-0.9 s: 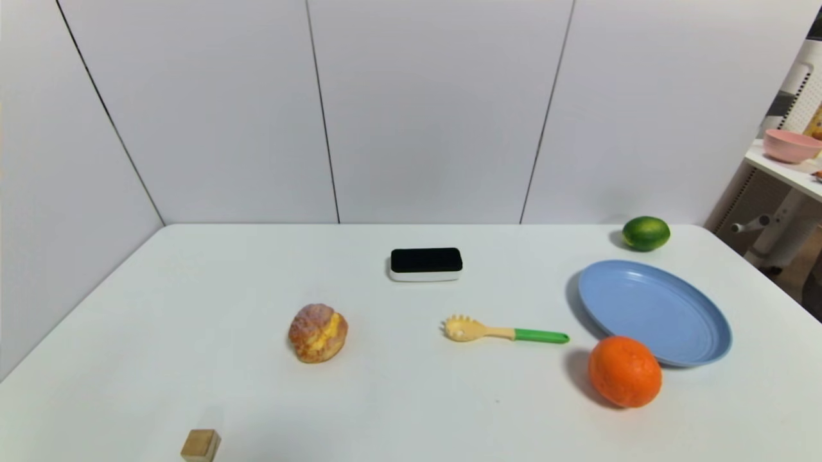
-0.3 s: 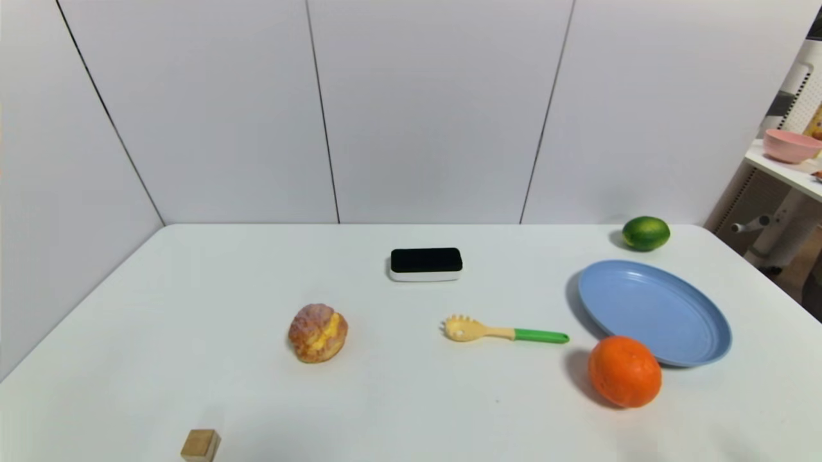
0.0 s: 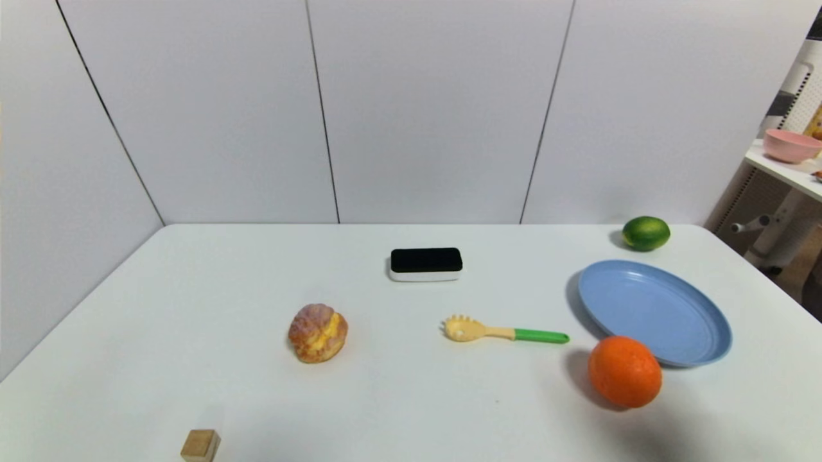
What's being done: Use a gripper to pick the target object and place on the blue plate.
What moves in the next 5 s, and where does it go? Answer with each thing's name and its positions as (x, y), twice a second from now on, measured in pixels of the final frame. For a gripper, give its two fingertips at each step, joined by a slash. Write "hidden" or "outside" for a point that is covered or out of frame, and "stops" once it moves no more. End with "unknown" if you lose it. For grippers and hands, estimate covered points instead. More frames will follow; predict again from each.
black and white eraser: (426, 264) (426, 264) (426, 264) (426, 264) (426, 264) (426, 264) (426, 264) (426, 264) (426, 264) (427, 264) (450, 256)
robot's right gripper: (820, 297)/outside (636, 210)/(700, 186) (529, 225)/(572, 190) (475, 246)/(499, 209) (449, 270)/(463, 230) (432, 268)/(446, 228) (428, 271)/(442, 234) (428, 279)/(441, 242) (431, 283)/(442, 251) (436, 283)/(443, 263) (446, 265)/(452, 246)

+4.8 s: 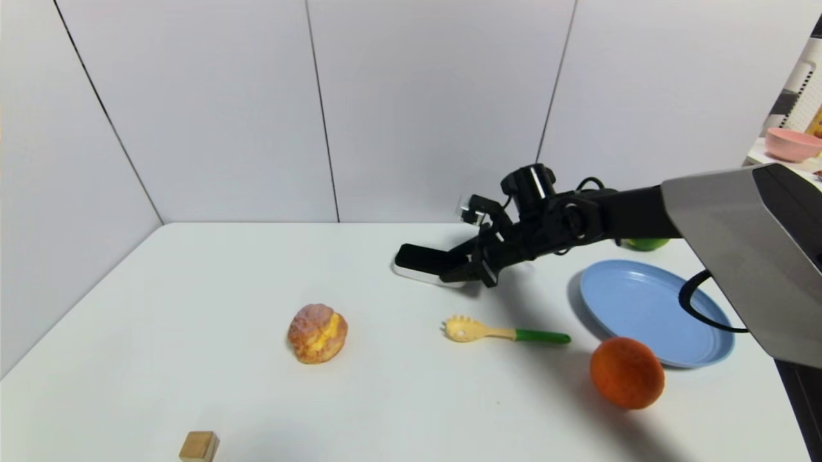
black and white eraser: (429, 266) (481, 242) (542, 226) (643, 261) (683, 295) (671, 302) (658, 310) stops
robot's right gripper: (441, 278)/(447, 258) (467, 248)/(474, 230) (551, 226)/(560, 209) (670, 271)/(683, 258) (693, 299)/(708, 286) (685, 319)/(708, 299) (705, 311)/(737, 287) (745, 355)/(803, 342) (772, 437)/outside outside outside

